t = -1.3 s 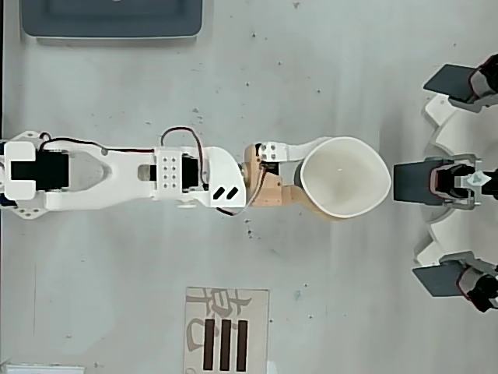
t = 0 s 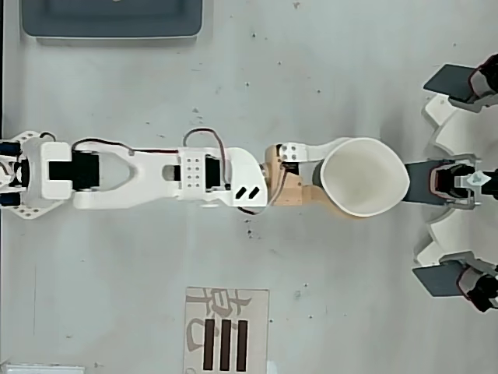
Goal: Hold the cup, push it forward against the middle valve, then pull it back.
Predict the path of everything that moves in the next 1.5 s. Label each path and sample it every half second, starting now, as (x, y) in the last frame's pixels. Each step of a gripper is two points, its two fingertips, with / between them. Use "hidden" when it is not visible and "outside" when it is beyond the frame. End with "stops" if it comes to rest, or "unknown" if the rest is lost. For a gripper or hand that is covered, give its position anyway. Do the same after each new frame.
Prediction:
white paper cup: (363, 177) (400, 177) (389, 178) (345, 178)
dark gray valve lever: (428, 182) (450, 182) (447, 182) (427, 182)
white and tan gripper: (363, 142)/(366, 217) (401, 142)/(404, 217) (389, 142)/(393, 217) (345, 142)/(348, 217)

